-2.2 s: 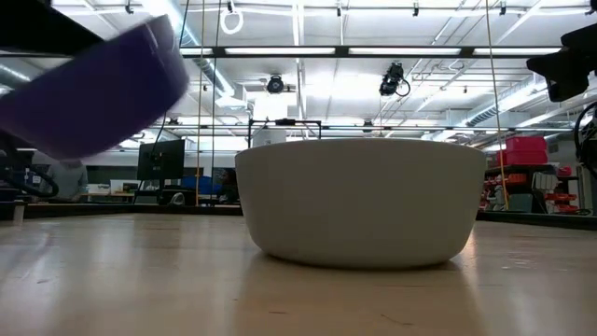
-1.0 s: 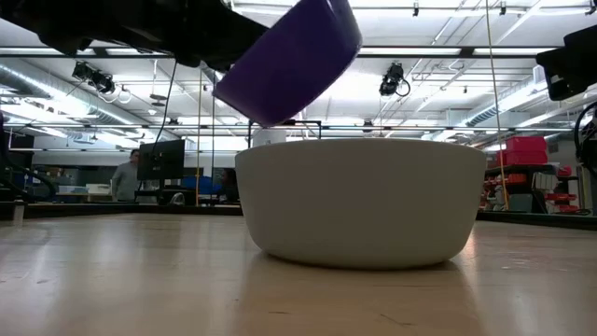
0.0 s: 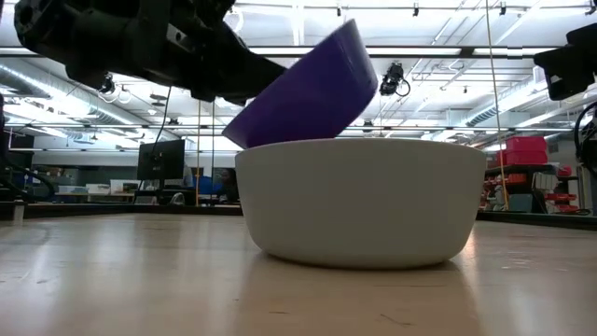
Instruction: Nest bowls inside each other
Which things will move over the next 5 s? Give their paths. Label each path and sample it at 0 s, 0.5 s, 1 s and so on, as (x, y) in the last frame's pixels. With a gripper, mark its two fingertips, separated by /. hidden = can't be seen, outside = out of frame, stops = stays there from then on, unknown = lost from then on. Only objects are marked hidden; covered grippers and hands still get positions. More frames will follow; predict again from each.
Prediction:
purple bowl: (305, 96) (296, 135) (276, 153) (267, 158) (266, 162) (267, 167) stops
large white bowl: (360, 203) (313, 202) (297, 201) (289, 200) stops
robot's left gripper: (298, 79)/(298, 79) (297, 107)/(297, 107) (289, 137)/(289, 137) (288, 141)/(287, 141) (303, 127)/(295, 122) (304, 109)/(300, 108) (243, 39)/(239, 30) (147, 3)/outside (123, 8)/outside stops
robot's right gripper: (570, 38)/(535, 58) (573, 36)/(533, 59) (575, 32)/(531, 58) (578, 29)/(530, 58) (578, 29)/(530, 58) (574, 41)/(532, 63) outside outside outside outside outside

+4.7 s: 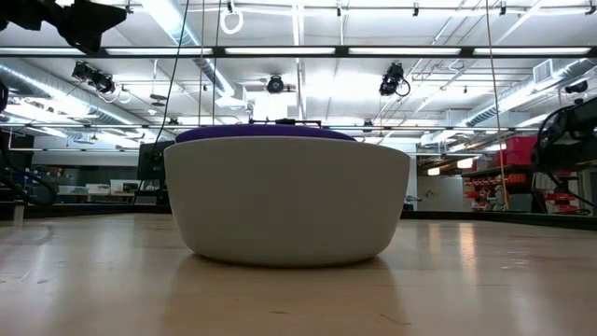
robot's left gripper: (124, 12)/outside (124, 12)/outside (124, 13)/outside (123, 23)/outside (124, 24)/outside (122, 27)/outside (133, 19)/outside (118, 34)/(71, 2) (127, 49)/(88, 21) (147, 68)/(118, 45) (164, 89)/(146, 72)
robot's right gripper: outside outside outside/(530, 96) (588, 67)/(527, 76) (534, 76)/(498, 85) (529, 78)/(497, 86) (527, 78)/(498, 86) (529, 76)/(497, 88) (533, 77)/(495, 90) (536, 76)/(493, 91) (534, 77)/(488, 92)

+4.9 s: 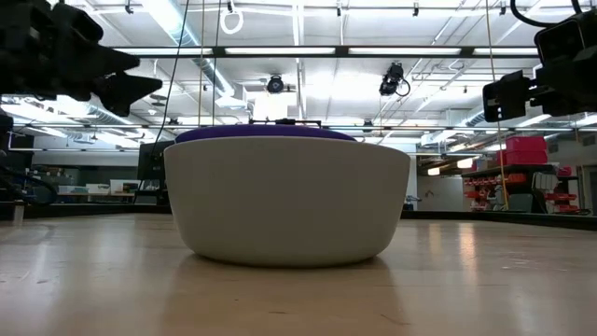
robot's left gripper: (161, 84)/(139, 65) (168, 94)/(155, 79) (169, 99)/(154, 84) (168, 99)/(153, 83) (168, 99)/(152, 83) (168, 105)/(151, 88) (168, 104)/(150, 87) (168, 104)/(150, 86) (168, 104)/(150, 86) (167, 102)/(147, 83) (166, 100)/(145, 82)
robot's right gripper: (538, 76)/(491, 91) (491, 92)/(461, 100) (442, 139)/(443, 144) (438, 140)/(440, 146) (448, 136)/(448, 140) (469, 87)/(459, 94) (489, 94)/(472, 102) (464, 106)/(457, 110) (480, 74)/(466, 82) (481, 75)/(465, 84) (479, 77)/(463, 87)

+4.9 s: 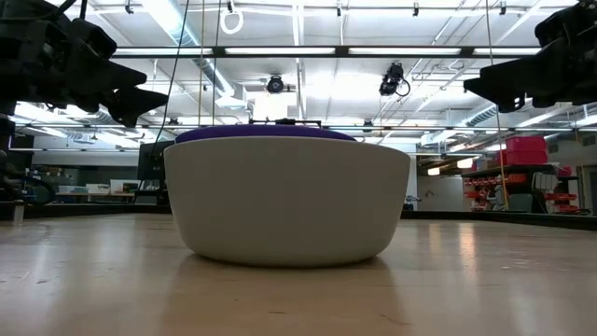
robot's right gripper: (479, 76)/(463, 86) (474, 81)/(459, 91) stops

